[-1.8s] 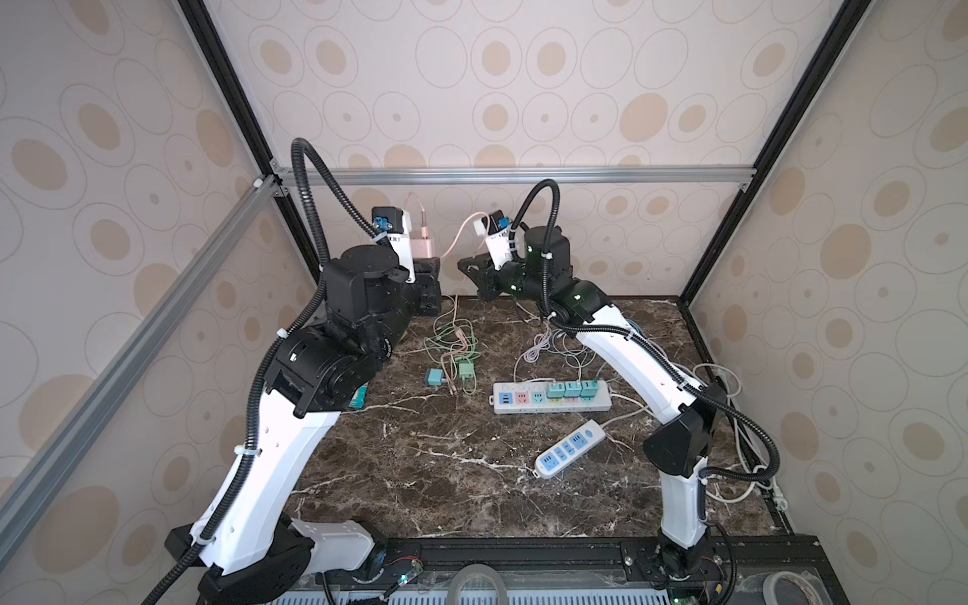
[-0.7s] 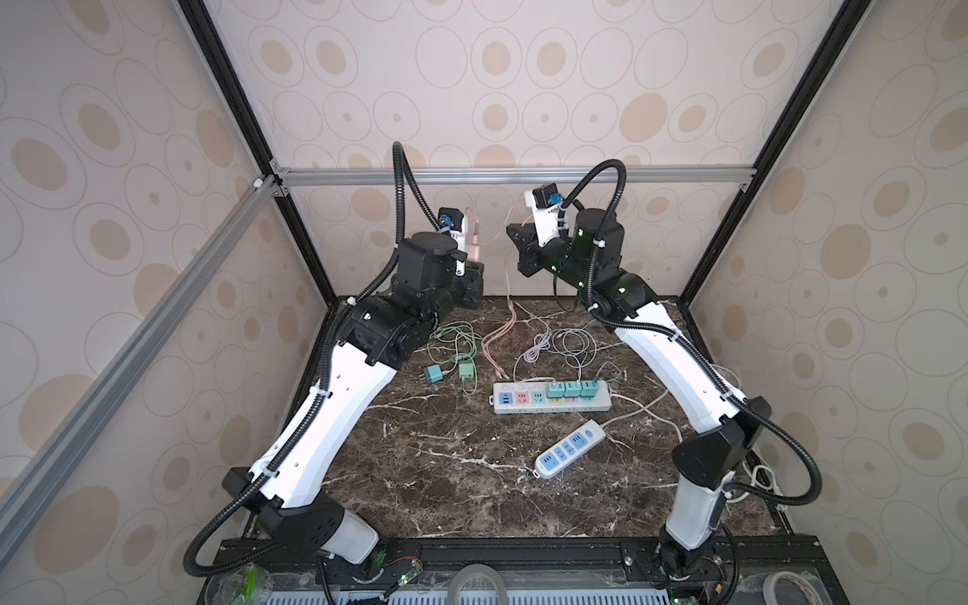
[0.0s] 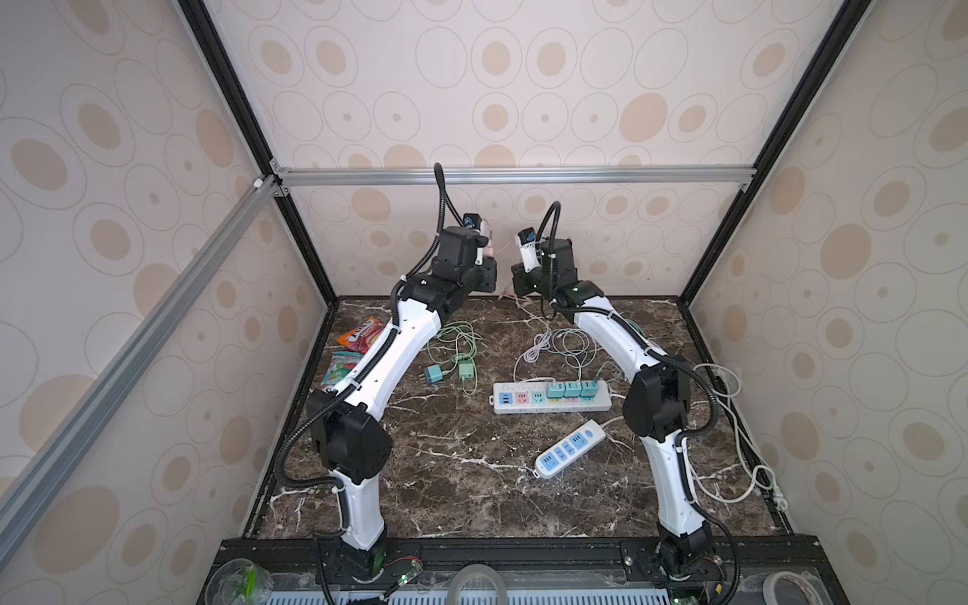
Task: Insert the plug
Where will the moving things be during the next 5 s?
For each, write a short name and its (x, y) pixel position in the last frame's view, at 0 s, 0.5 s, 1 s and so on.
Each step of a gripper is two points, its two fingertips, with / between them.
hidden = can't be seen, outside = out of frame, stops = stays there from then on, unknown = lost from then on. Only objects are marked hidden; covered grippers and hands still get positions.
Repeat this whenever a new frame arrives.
pink charger plug: (489, 251) (489, 280) (486, 304) (481, 322) (479, 336) (490, 346) (502, 351) (504, 351) (504, 351) (505, 358) (511, 391)
robot's left gripper: (476, 262)/(492, 264) (474, 292)/(489, 293) (470, 313)/(484, 315) (465, 333)/(479, 338) (465, 341)/(478, 347) (480, 350)/(490, 363) (486, 353)/(494, 367) (489, 354)/(497, 368) (487, 352)/(500, 373) (461, 364)/(492, 386) (450, 370)/(483, 378)
robot's right gripper: (514, 261)/(514, 261) (505, 312)/(525, 300) (539, 337)/(565, 320) (531, 357)/(549, 350) (503, 390)/(514, 383) (494, 361)/(506, 357) (492, 361)/(502, 359) (494, 359)/(502, 356) (498, 359)/(501, 356) (511, 352)/(514, 347) (514, 400)/(514, 392)

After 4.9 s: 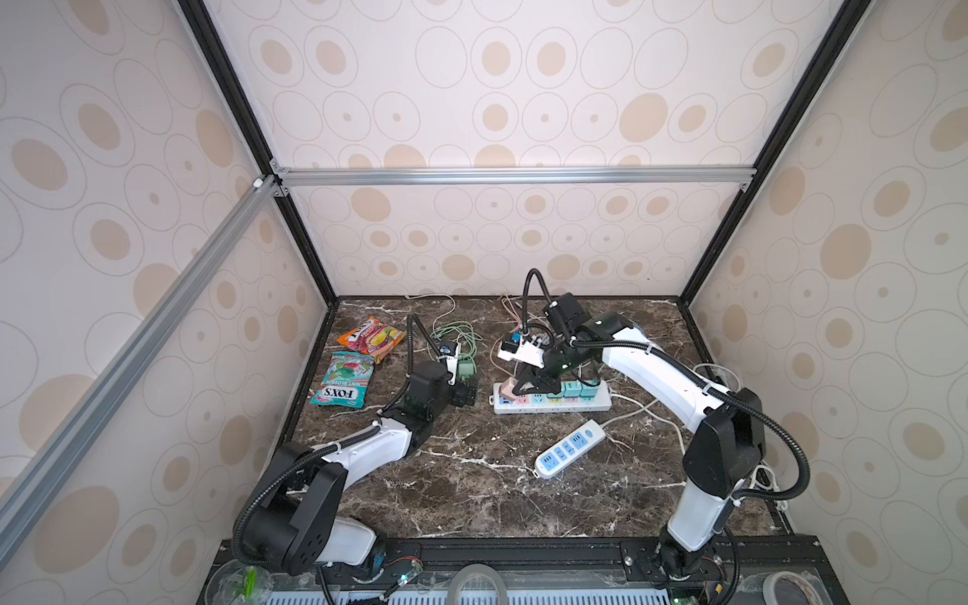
pink charger plug: (508, 389) (522, 400) (531, 397) (535, 394) (537, 392) stops
robot's left gripper: (445, 366)/(479, 375) (464, 388)/(496, 391) (472, 389)/(505, 391) stops
robot's right gripper: (514, 390)/(514, 382) (526, 408)/(525, 400) (529, 394)/(528, 386) (533, 387)/(532, 379) (537, 389)/(537, 381) (539, 389)/(539, 381) (540, 390)/(540, 382) (539, 390)/(539, 382) (538, 392)/(539, 382) (546, 400)/(551, 375) (548, 389)/(558, 369)

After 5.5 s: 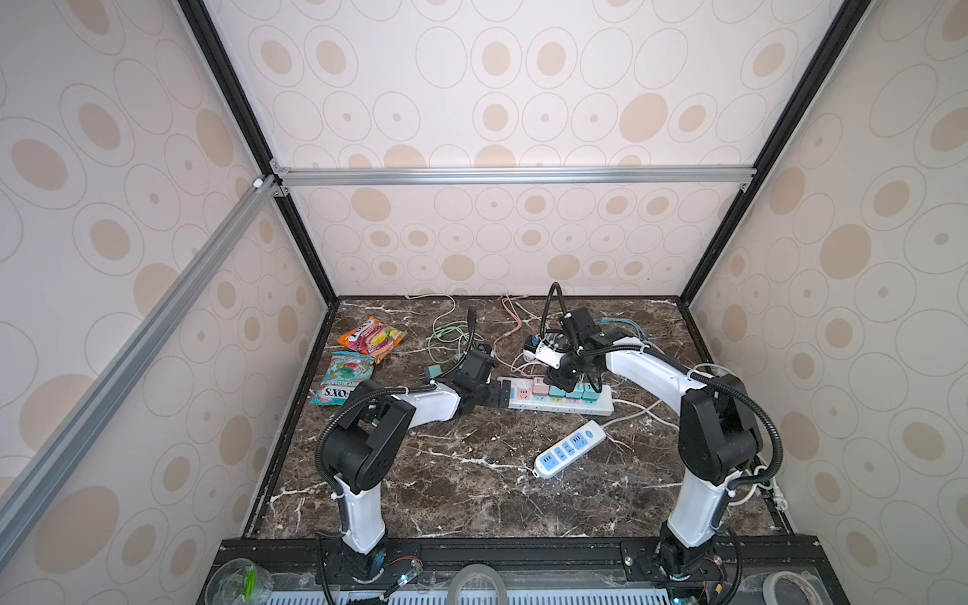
pink charger plug: (540, 387) (540, 387) (541, 387) (541, 386) (542, 385) (543, 377) (544, 364) stops
large white power strip with colored sockets: (555, 396) (555, 396) (555, 396) (555, 395) (555, 394) (557, 386) (558, 372) stops
robot's left gripper: (476, 387)/(508, 392) (476, 387)/(508, 392) (476, 387)/(509, 392) (477, 386)/(509, 391) (477, 386)/(509, 391) (478, 377)/(510, 381) (482, 355)/(513, 360) (470, 370)/(503, 375) (451, 379)/(486, 382) (435, 374)/(471, 374) (427, 377)/(464, 376)
robot's right gripper: (545, 379)/(548, 373) (545, 380)/(546, 377) (545, 383)/(548, 377) (554, 389)/(571, 368) (595, 412)/(599, 412) (590, 401)/(592, 401) (584, 374)/(590, 376) (576, 393)/(597, 398) (556, 419)/(578, 407) (559, 460)/(564, 430) (570, 463)/(566, 428)

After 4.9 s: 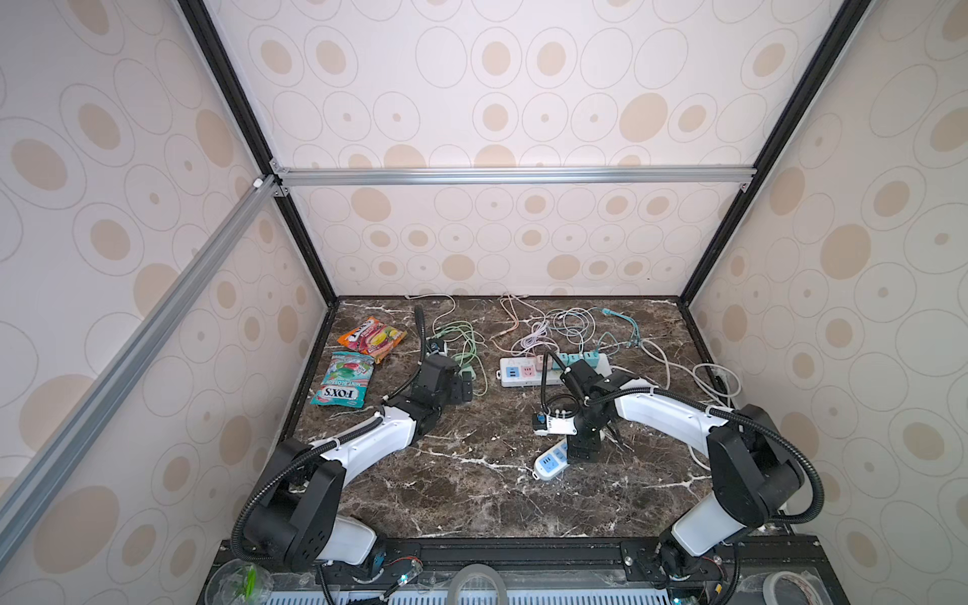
small white power strip with blue sockets: (570, 449) (572, 453) (545, 443) (518, 447) stops
robot's left gripper: (428, 377)/(465, 375) (421, 376)/(458, 374) (408, 375)/(446, 370) (401, 378)/(439, 372) (399, 383)/(437, 378) (397, 385)/(435, 379) (403, 382)/(439, 376) (418, 367)/(452, 368) (427, 362)/(458, 372) (440, 377)/(470, 385) (436, 390)/(468, 399)
robot's right gripper: (567, 461)/(565, 427) (575, 466)/(569, 434) (546, 454)/(547, 434) (515, 458)/(517, 438) (521, 462)/(520, 442) (522, 470)/(519, 441) (517, 449)/(520, 410) (531, 382)/(564, 360) stops

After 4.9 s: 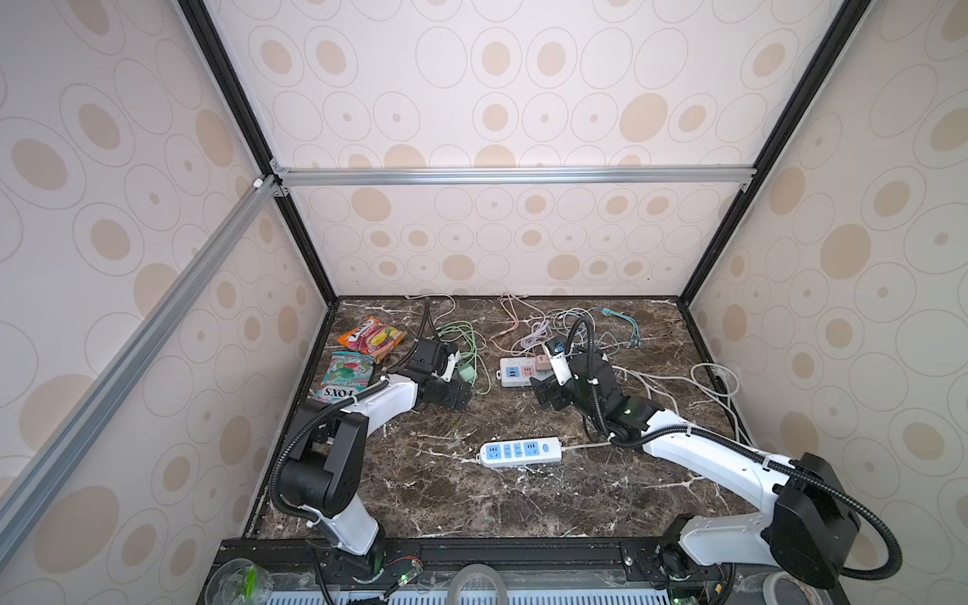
teal charger plug: hidden hidden hidden hidden (472, 388) (489, 380) (498, 378) (498, 379) (500, 371) (505, 360) (519, 361)
robot's left gripper: (437, 389)/(469, 397) (446, 402)/(472, 413) (448, 407)/(469, 417) (454, 404)/(466, 411) (458, 386)/(471, 394) (481, 379)/(492, 391) (488, 375)/(497, 389) (491, 377)/(500, 391) (464, 355)/(494, 381) (469, 349)/(496, 367) (483, 333)/(490, 337)
robot's right gripper: (533, 377)/(568, 358) (531, 377)/(566, 357) (530, 378)/(564, 358) (529, 379)/(563, 359) (526, 367)/(556, 356) (502, 383)/(520, 374) (495, 381)/(505, 376) (493, 379)/(500, 376) (498, 372)/(502, 368) (506, 359)/(509, 353) (522, 362)/(525, 355)

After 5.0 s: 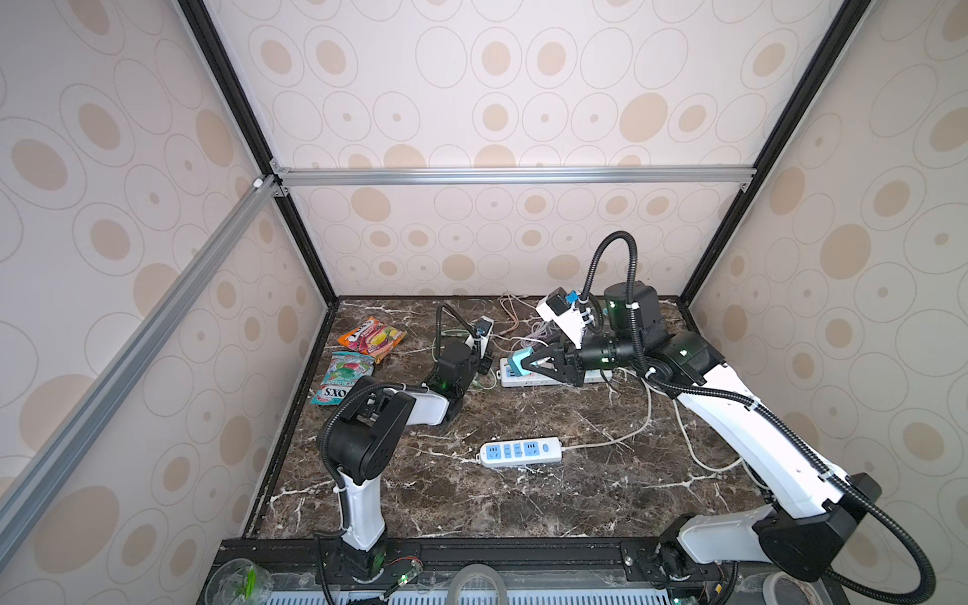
teal charger plug: (520, 361) (532, 382) (550, 395) (562, 400) (567, 404) (571, 409) (578, 403) (563, 416) (544, 431) (535, 437) (531, 439)
robot's left gripper: (483, 332)/(489, 335) (486, 280)/(487, 281) (557, 285)/(558, 286) (585, 283)/(586, 284) (633, 299)/(634, 300) (618, 324)/(630, 337) (542, 329)/(564, 357) (508, 341)/(531, 369) (478, 357)/(507, 378) (446, 356)/(482, 373) (436, 358)/(474, 373)
robot's right gripper: (523, 364)/(526, 356) (531, 382)/(534, 374) (550, 400)/(553, 391) (563, 403)/(567, 393) (571, 411)/(575, 402) (574, 411)/(579, 402) (574, 402)/(581, 396) (562, 416)/(567, 409) (541, 434)/(543, 426) (533, 440)/(533, 431) (529, 440)/(528, 431)

